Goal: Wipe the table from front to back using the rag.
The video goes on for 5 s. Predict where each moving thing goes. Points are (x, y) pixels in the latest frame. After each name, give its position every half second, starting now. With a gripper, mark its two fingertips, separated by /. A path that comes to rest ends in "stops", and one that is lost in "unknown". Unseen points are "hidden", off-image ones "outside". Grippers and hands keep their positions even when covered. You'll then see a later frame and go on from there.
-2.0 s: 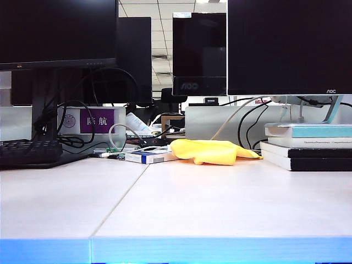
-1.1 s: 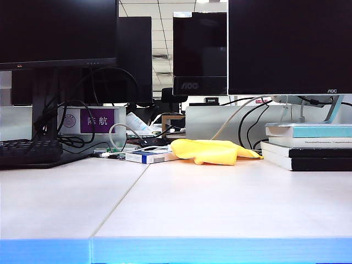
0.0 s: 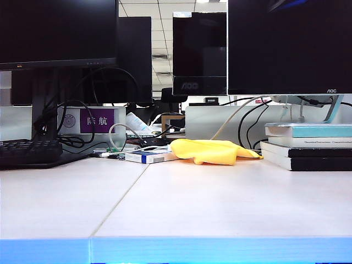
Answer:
yellow rag: (212, 151) (212, 151) (212, 151) (213, 152) (212, 153) (211, 154) (214, 154) (211, 155) (214, 157) (218, 160) (222, 163)
robot's right gripper: (270, 6)/(272, 6) (227, 75)/(228, 75) (195, 129)/(211, 127) (205, 156)/(218, 154) (206, 156)/(207, 155) (204, 158)/(206, 157) (209, 159)/(211, 159) (202, 163)/(204, 163) (209, 169)/(211, 169) (212, 175)/(215, 175) (221, 178)/(223, 177)

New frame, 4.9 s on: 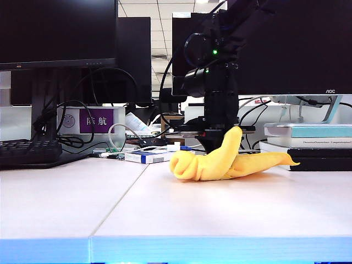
yellow rag: (223, 163) (214, 163) (209, 164) (234, 172) (240, 195) (245, 196) (237, 208) (237, 201) (240, 190) (234, 179) (215, 165)
robot's left gripper: outside outside outside outside outside outside outside (128, 59)/(130, 58) (147, 89)/(148, 88) (157, 101)/(165, 90) (167, 101)/(178, 84)
robot's right gripper: (220, 178)/(223, 177) (212, 180)/(215, 179) (206, 177)/(209, 177) (229, 193)/(232, 193) (242, 232)/(246, 231) (247, 227)/(251, 226) (222, 188)/(250, 190) (201, 132)/(228, 139) (220, 114)/(229, 116) (216, 104)/(220, 105) (201, 89)/(205, 91)

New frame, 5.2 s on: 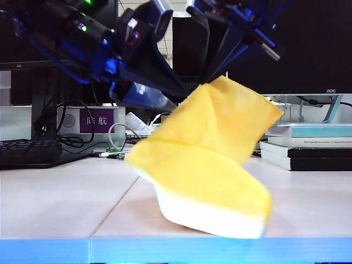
yellow rag: (207, 160) (208, 171) (209, 183) (209, 188) stops
robot's left gripper: (173, 104)/(184, 88) (184, 109)/(185, 108) (180, 110)/(196, 94) (182, 91)/(198, 74) outside outside outside outside outside outside outside
robot's right gripper: (200, 82)/(202, 83) (204, 63)/(206, 64) (205, 27)/(216, 34) (227, 38)/(229, 39) (240, 12)/(242, 13) (270, 60)/(271, 60) (300, 118)/(302, 119) (315, 146)/(318, 146) stops

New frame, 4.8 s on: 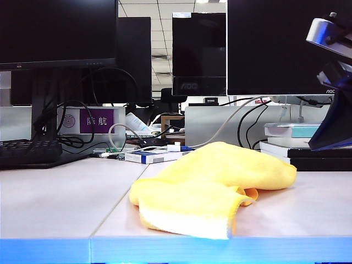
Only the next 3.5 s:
robot's right gripper: (316, 146)/(318, 146) (321, 141)/(323, 141) outside outside stops

